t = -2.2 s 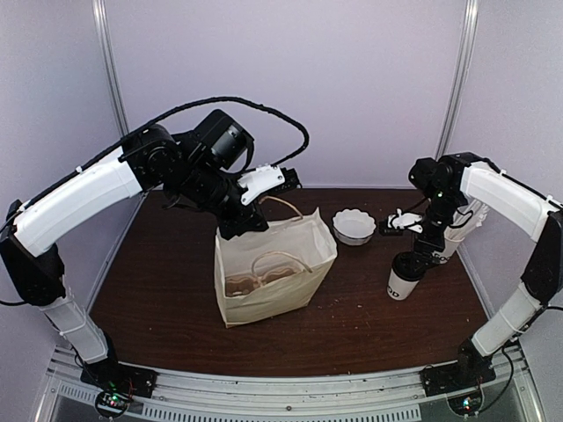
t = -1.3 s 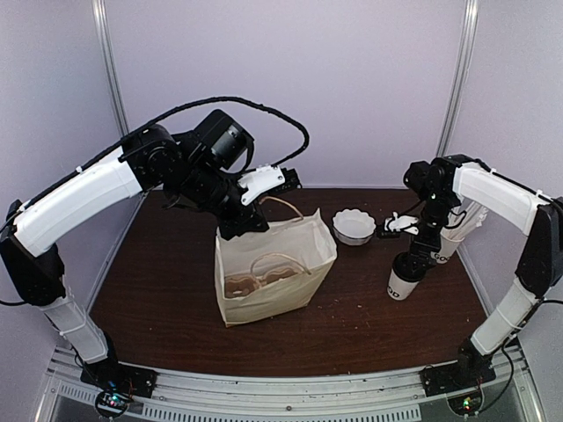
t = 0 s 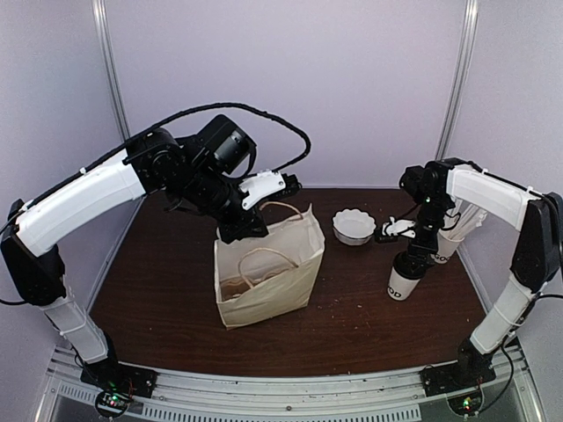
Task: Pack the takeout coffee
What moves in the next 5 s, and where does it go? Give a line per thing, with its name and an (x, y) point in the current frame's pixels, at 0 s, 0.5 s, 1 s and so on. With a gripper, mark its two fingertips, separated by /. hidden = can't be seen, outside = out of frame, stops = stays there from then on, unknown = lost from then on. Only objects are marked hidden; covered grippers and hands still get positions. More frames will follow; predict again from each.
paper bag with handles: (267, 268) (267, 268) (267, 267) (281, 266) (295, 262) (299, 260) (298, 262) (303, 273) (307, 283) (309, 284) (315, 293)
white coffee cup with black lid: (405, 275) (401, 241) (397, 207) (371, 204) (342, 216) (325, 228) (321, 247) (327, 270) (336, 283) (340, 281) (340, 285)
brown cardboard cup carrier: (261, 291) (261, 289) (260, 287) (275, 281) (289, 276) (294, 274) (295, 279) (299, 287) (301, 290) stops
robot's left gripper: (264, 231)/(266, 235) (257, 223)/(259, 227) (266, 226)/(266, 226) (279, 219)/(279, 219) (282, 210)/(282, 210) (288, 210)/(288, 211) (291, 209)/(292, 210) (281, 199)/(294, 214) (254, 182)/(271, 199) (262, 199)/(278, 211) (275, 226)/(289, 236)
robot's right gripper: (412, 276)/(412, 254) (414, 276)/(414, 255) (416, 213)/(417, 184) (413, 199)/(404, 161) (369, 223)/(362, 186) (343, 242)/(336, 205) (335, 251)/(327, 215) (345, 268)/(334, 231) (360, 294)/(343, 260) (360, 294)/(345, 260) (360, 300)/(346, 267)

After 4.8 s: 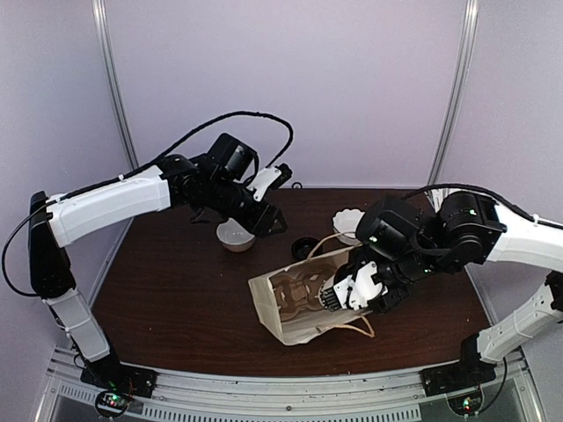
paper bag with handles: (315, 294) (315, 292) (314, 290) (317, 304) (317, 300) (314, 294) (309, 286) (305, 277) (301, 268) (296, 262) (296, 260)
white coffee cup with black lid: (343, 287) (334, 281) (328, 275) (338, 292) (333, 285) (330, 284) (328, 281) (324, 277) (320, 271) (317, 267) (317, 267)
robot's left gripper: (271, 219)/(286, 229) (280, 231)/(293, 240) (291, 243)/(303, 252) (290, 237)/(303, 247) (289, 238)/(302, 248) (288, 245)/(300, 255) (288, 246)/(301, 256) (279, 243)/(292, 253) (248, 225)/(262, 234) (234, 218)/(248, 228) (233, 219)/(247, 229)
robot's right gripper: (364, 300)/(350, 267) (355, 298)/(342, 266) (348, 294)/(337, 261) (358, 309)/(345, 278) (349, 303)/(338, 272) (342, 298)/(331, 269) (340, 292)/(330, 263) (332, 286)/(323, 257) (327, 285)/(320, 257) (323, 280)/(317, 253) (322, 281)/(317, 255)

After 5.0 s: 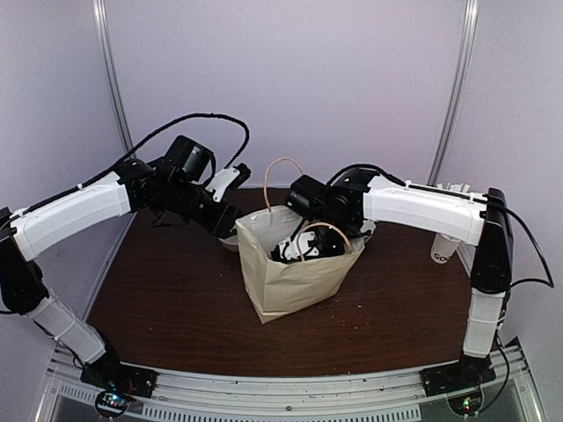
paper bag with handles: (296, 260) (295, 259) (295, 260) (295, 262) (297, 264) (303, 269) (312, 272) (317, 266) (320, 265) (304, 258) (295, 253)
white coffee cup with black lid: (317, 267) (316, 267) (316, 268) (316, 269) (316, 273) (318, 280) hidden hidden hidden (323, 274) (308, 263)
brown cardboard cup carrier: hidden hidden hidden hidden hidden (298, 295) hidden hidden hidden (297, 281) (289, 270)
robot's left gripper: (233, 219)/(247, 229) (231, 217)/(245, 226) (218, 206)/(234, 217) (219, 208)/(235, 219) (217, 206)/(233, 217) (220, 209)/(235, 220) (254, 213)/(266, 224) (273, 223)/(278, 228) (283, 221)/(283, 221) (274, 212)/(274, 213) (264, 221)/(264, 221)
robot's right gripper: (322, 281)/(317, 255) (322, 280)/(317, 255) (323, 282)/(318, 257) (323, 282)/(319, 258) (323, 286)/(319, 256) (328, 293)/(324, 259) (327, 286)/(323, 254) (330, 284)/(326, 248) (341, 295)/(327, 256) (351, 261)/(336, 212) (372, 223)/(373, 181)

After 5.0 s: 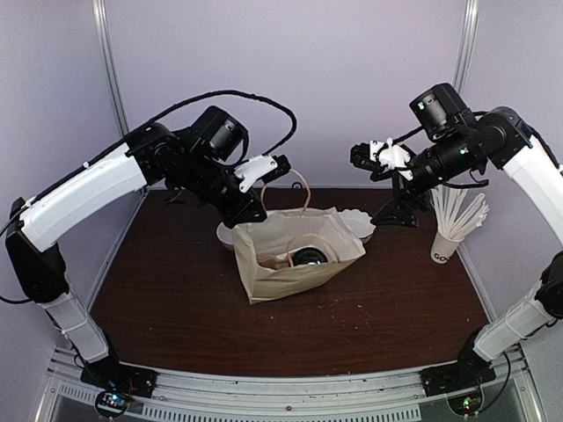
paper bag with handles: (295, 252) (299, 258) (303, 264) (298, 256) (288, 244) (284, 242) (289, 244) (287, 244) (287, 244) (292, 252) (298, 262)
robot's left gripper: (264, 219)/(264, 219) (271, 231)/(278, 247) (273, 237)/(283, 257) (246, 203)/(261, 222) (233, 188)/(253, 208) (228, 172)/(250, 191) (223, 162)/(244, 181) (223, 177)/(238, 195) (228, 181)/(243, 197) (215, 181)/(232, 197) (216, 182)/(233, 199)
robot's right gripper: (372, 222)/(372, 179) (374, 222)/(379, 184) (376, 223)/(381, 187) (379, 217)/(388, 183) (392, 202)/(407, 177) (394, 201)/(412, 180) (399, 198)/(417, 179) (387, 215)/(389, 192) (333, 229)/(329, 203) (304, 227)/(304, 227) (307, 235)/(305, 209)

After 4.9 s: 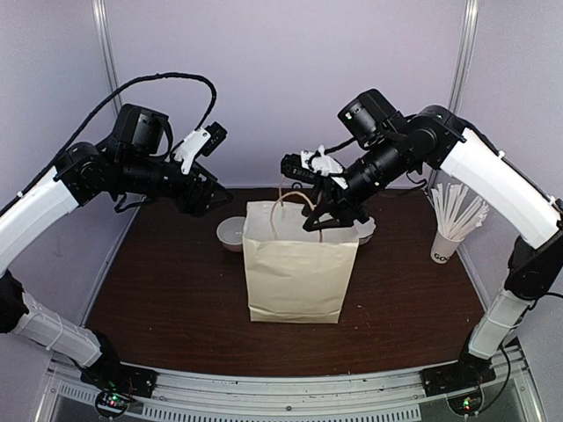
pair of white wrapped straws: (451, 221) (451, 221) (451, 221) (451, 221) (451, 221) (452, 219) (452, 218) (458, 204) (465, 182) (472, 157) (463, 184)
robot's left gripper: (216, 182)/(233, 198) (216, 182)/(233, 199) (212, 183)/(231, 201) (205, 188)/(224, 205) (204, 188)/(223, 206) (205, 189)/(224, 207) (206, 190)/(225, 208) (214, 196)/(232, 213) (214, 194)/(233, 211) stops
robot's right gripper: (306, 229)/(304, 215) (333, 229)/(327, 191) (428, 181)/(437, 172) (452, 186)/(460, 182) (450, 186)/(459, 183) (449, 190)/(455, 187) (451, 190)/(451, 190) (467, 169)/(467, 169) (475, 149)/(475, 149) (490, 121)/(490, 121) (474, 158)/(474, 158)

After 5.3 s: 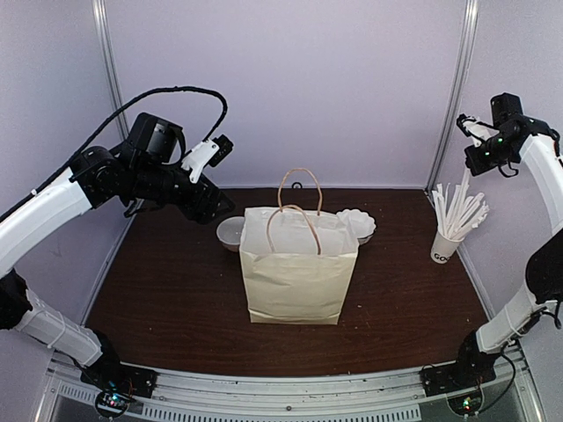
white wrapped straw: (459, 226) (459, 226) (459, 226) (459, 226) (459, 226) (459, 226) (460, 224) (465, 216) (446, 173) (419, 153) (397, 178)
pair of white wrapped straws: (458, 200) (452, 219) stops
robot's left gripper: (215, 190)/(234, 208) (215, 190)/(234, 208) (216, 196)/(234, 214) (215, 202)/(233, 221) (214, 203)/(232, 222) (212, 204)/(230, 222) (211, 204)/(229, 223) (212, 205)/(230, 224) (219, 193)/(238, 212) (209, 184)/(230, 204) (200, 177)/(222, 196)
robot's right gripper: (468, 164)/(468, 164) (453, 194)/(460, 192) (465, 184)/(479, 179) (466, 203)/(475, 200) (472, 210)/(479, 206) (473, 212)/(479, 210) (475, 213)/(475, 213) (486, 186)/(486, 186) (501, 142)/(501, 142) (472, 127)/(472, 127) (435, 172)/(435, 172)

